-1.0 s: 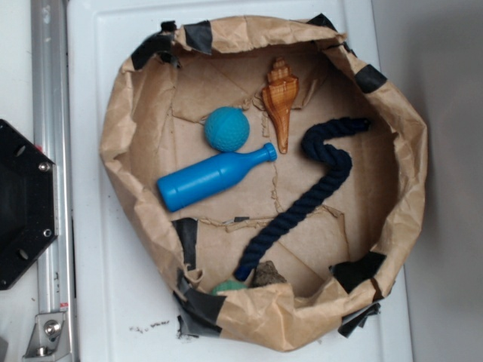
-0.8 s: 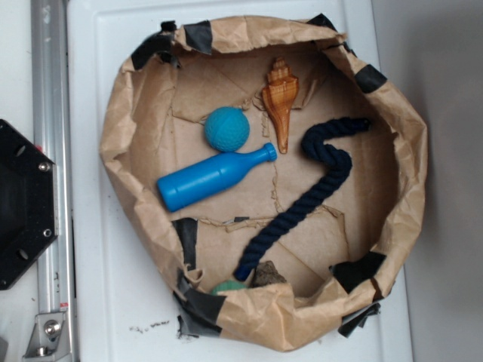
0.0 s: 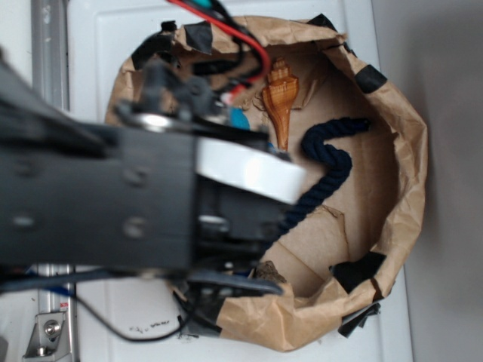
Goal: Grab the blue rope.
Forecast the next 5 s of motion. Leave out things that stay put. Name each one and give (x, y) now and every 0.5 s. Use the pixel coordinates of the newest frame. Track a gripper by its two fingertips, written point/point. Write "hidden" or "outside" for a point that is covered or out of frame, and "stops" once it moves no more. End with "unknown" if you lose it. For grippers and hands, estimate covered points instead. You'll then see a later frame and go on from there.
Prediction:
dark blue rope: (318, 185) (318, 185) (318, 185) (321, 184) (325, 186) (325, 186) (325, 186) (326, 184) (323, 183) (312, 183) (306, 183)
black robot gripper: (205, 102)/(198, 260) (259, 99)/(250, 226) (288, 98)/(278, 207) (321, 110)/(309, 209) (333, 107)/(322, 210) (332, 81)/(323, 208) (332, 89)/(320, 219) (367, 112)/(356, 222) (377, 128)/(367, 230) (344, 114)/(332, 249) (325, 106)/(311, 260)

